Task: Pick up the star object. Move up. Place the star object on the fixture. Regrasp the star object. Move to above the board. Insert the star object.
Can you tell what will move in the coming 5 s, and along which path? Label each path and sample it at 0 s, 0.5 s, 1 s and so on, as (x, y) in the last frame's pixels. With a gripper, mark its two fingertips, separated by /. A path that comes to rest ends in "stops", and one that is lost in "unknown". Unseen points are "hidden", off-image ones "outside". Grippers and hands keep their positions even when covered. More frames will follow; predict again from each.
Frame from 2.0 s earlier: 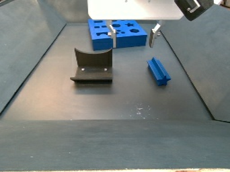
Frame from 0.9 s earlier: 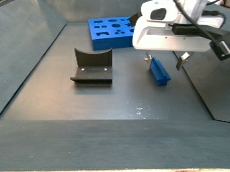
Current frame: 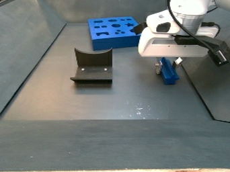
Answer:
blue star peg: (168, 71) (169, 70) (168, 69) (170, 64) (173, 56) (178, 43) (182, 29) (187, 15) (180, 18) (168, 19) (153, 19)
gripper: (160, 72)/(170, 72) (160, 72)/(171, 71) (160, 70)/(170, 70) (161, 66)/(172, 66) (164, 56)/(175, 56) (166, 47)/(178, 48) (170, 34)/(183, 34) (174, 20)/(188, 20) (167, 22)/(182, 22) (153, 23)/(169, 24) (139, 23)/(155, 24)

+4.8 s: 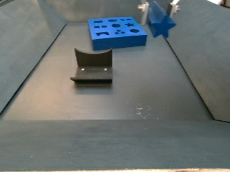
blue star peg: (160, 19) (143, 19) (130, 20) (118, 20) (109, 20) (101, 21) (93, 21) (93, 41) (93, 57) (93, 58) (93, 60)
gripper: (144, 24)/(161, 24) (130, 23)/(146, 23) (119, 22)/(134, 21) (108, 22)/(122, 21) (98, 22)/(113, 22) (91, 22)/(106, 22) (86, 22)/(101, 22) (87, 40)/(100, 40) (87, 58)/(99, 57) (86, 61)/(98, 60) (77, 53)/(104, 52)

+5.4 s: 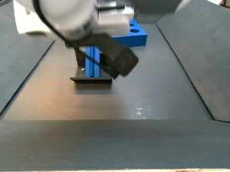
gripper: (74, 38)/(103, 36) (72, 21)/(103, 19) (75, 6)/(105, 3) (75, 8)/(105, 3) (75, 8)/(105, 4) (75, 7)/(106, 4) (75, 5)/(107, 4) (75, 5)/(107, 3) (80, 28)/(110, 25) (81, 46)/(109, 44) (82, 58)/(108, 56)

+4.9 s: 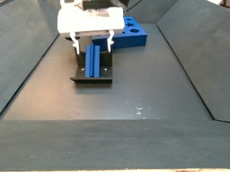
blue star peg: (92, 61) (93, 61) (90, 54) (82, 38) (76, 20) (69, 1) hidden hidden hidden hidden hidden
gripper: (82, 56)/(108, 54) (82, 58)/(107, 57) (84, 50)/(96, 50) (76, 34)/(90, 34) (69, 13)/(85, 12) outside outside outside outside outside outside

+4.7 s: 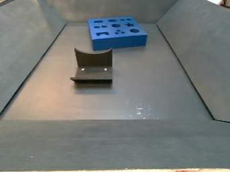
blue star peg: hidden hidden (133, 0) (132, 0) (131, 1) (129, 5) (129, 9) (129, 9) (129, 9) (131, 11) (130, 11)
gripper: outside outside outside outside outside (125, 4)/(133, 4) (124, 5)/(132, 6) (125, 3)/(133, 4) (126, 3)/(134, 5) (127, 6)/(135, 7) (126, 6)/(135, 7)

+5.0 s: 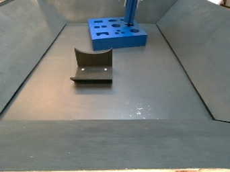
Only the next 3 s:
blue star peg: (130, 11) (132, 12) (133, 13) (132, 14) (131, 15) (131, 18) (132, 20)
gripper: (126, 6)/(135, 7) (127, 6)/(136, 8) (129, 8)/(137, 9) (127, 9)/(135, 10) (128, 9)/(136, 10) (129, 11)/(137, 12) (129, 17)/(136, 18)

